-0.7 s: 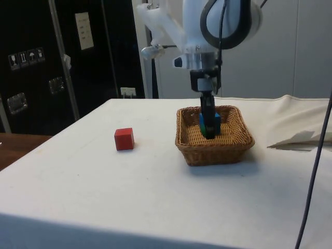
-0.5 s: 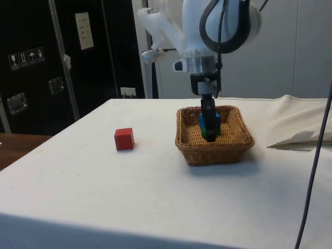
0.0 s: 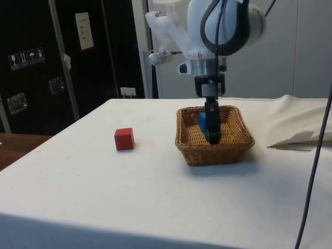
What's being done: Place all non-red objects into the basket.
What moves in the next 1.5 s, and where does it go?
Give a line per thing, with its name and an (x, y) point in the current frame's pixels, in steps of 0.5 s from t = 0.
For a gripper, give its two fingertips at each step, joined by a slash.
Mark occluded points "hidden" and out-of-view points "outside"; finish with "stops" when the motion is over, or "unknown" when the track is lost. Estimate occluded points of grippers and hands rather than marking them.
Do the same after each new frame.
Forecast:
green ball: (213, 135) (223, 135) (225, 132) (226, 129)
robot gripper: (214, 143)/(213, 134) (214, 144)/(212, 128) (207, 128)/(206, 115) (201, 116)/(201, 104)

